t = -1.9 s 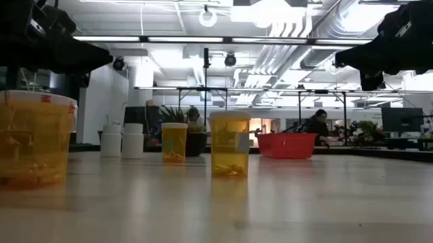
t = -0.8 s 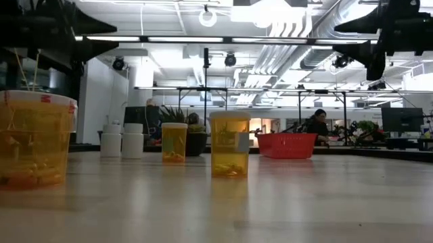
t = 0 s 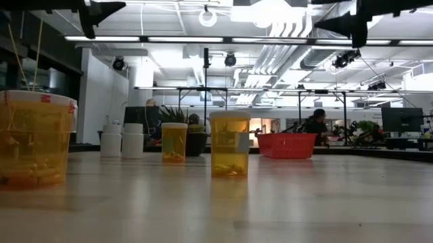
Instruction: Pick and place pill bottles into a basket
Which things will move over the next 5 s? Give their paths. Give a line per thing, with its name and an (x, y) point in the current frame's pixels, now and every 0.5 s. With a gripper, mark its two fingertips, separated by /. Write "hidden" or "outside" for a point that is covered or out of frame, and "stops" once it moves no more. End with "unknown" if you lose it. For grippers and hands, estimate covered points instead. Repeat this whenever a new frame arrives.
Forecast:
robot's left gripper: (128, 4)/outside (130, 9)/outside (131, 14)/outside (131, 28)/(130, 1) (132, 26)/outside (131, 28)/outside (131, 31)/(130, 4) stops
robot's right gripper: (309, 4)/(312, 24) outside/(292, 14) outside outside outside/(269, 26) (252, 12)/(245, 47) (219, 52)/(214, 79) (228, 82)/(220, 97) (224, 115)/(217, 123) (225, 135)/(217, 139) (225, 141)/(217, 143)

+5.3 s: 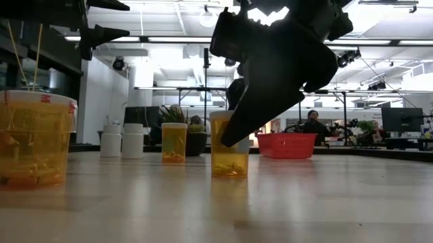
amber pill bottle with white cap: (229, 144) (229, 144) (229, 144) (228, 143) (224, 133) (219, 104) (220, 87) (231, 84) (242, 85) (253, 97) (262, 102)
robot's right gripper: (225, 143)/(217, 145) (224, 143)/(218, 144) (225, 144)/(219, 145) (224, 144)/(219, 145) (217, 134)/(218, 137) (209, 99)/(213, 107) (213, 84)/(218, 93) (228, 78)/(234, 85) (234, 83)/(240, 89) (247, 97)/(254, 101) (255, 103)/(263, 105)

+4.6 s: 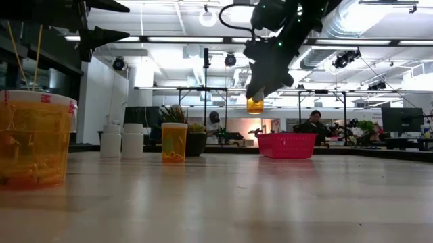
amber pill bottle with white cap: (255, 99) (263, 103) (274, 109) (280, 117) (283, 126) (284, 130) (284, 131) (284, 138) (282, 143) stops
robot's right gripper: (248, 98)/(256, 101) (257, 103)/(265, 105) (266, 107)/(276, 108) (272, 116)/(283, 117) (276, 127)/(287, 127) (276, 130)/(287, 130) (276, 132)/(286, 132) (276, 135)/(286, 137) (275, 141)/(286, 142) stops

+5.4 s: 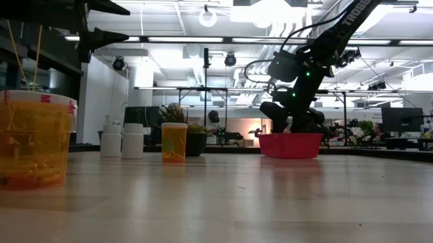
robot's left gripper: (130, 38)/(131, 12) (130, 38)/(131, 12) (130, 38)/(131, 12) (130, 37)/(130, 11) (130, 39)/(131, 12) (130, 39)/(130, 13) (130, 42)/(130, 16) (132, 56)/(132, 36) (120, 83)/(119, 72) (105, 107)/(109, 103) (108, 113)/(119, 107)
robot's right gripper: (274, 140)/(287, 140) (271, 138)/(285, 139) (265, 124)/(278, 125) (246, 101)/(258, 107) (230, 54)/(238, 66) outside outside/(278, 3) outside/(281, 16) outside/(281, 18) (280, 4)/(282, 23) (280, 4)/(282, 23)

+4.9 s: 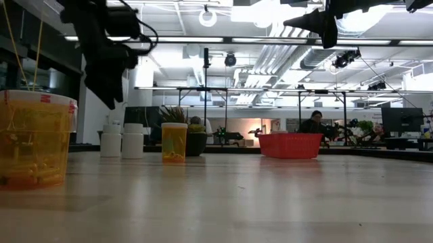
white pill bottle: (111, 140) (111, 140) (111, 140) (111, 140) (111, 140) (111, 140) (111, 140) (111, 140) (112, 133) (113, 124) (114, 115)
robot's left gripper: (113, 109)/(122, 102) (106, 125)/(115, 122) (112, 126)/(118, 124) (108, 136)/(114, 135) (109, 138)/(113, 138) (110, 138)/(114, 138) (109, 138)/(112, 138) (109, 138)/(111, 138) (108, 138)/(110, 138) (95, 136)/(95, 136) (105, 119)/(106, 116)

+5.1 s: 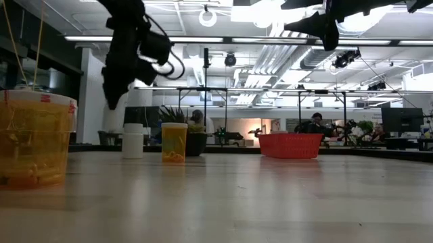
white pill bottle: (114, 113) (143, 83) (173, 53) (173, 53) (181, 53) (196, 47) (200, 44) (205, 40) (205, 40) (211, 39) (217, 38)
robot's left gripper: (112, 112)/(113, 109) (154, 74)/(153, 67) (170, 58)/(169, 48) (169, 59)/(168, 48) (176, 57)/(180, 46) (188, 52)/(197, 38) (190, 51)/(201, 37) (196, 47)/(207, 31) (196, 48)/(208, 30) (196, 48)/(207, 27) (217, 31)/(215, 17)
robot's right gripper: (280, 10)/(283, 28) (276, 13)/(280, 31) (240, 19)/(247, 40) (195, 40)/(207, 52) (189, 43)/(200, 54) (190, 45)/(201, 53) (191, 46)/(203, 53) (193, 48)/(204, 53) (196, 49)/(202, 52) (209, 64)/(216, 67) (217, 49)/(223, 53)

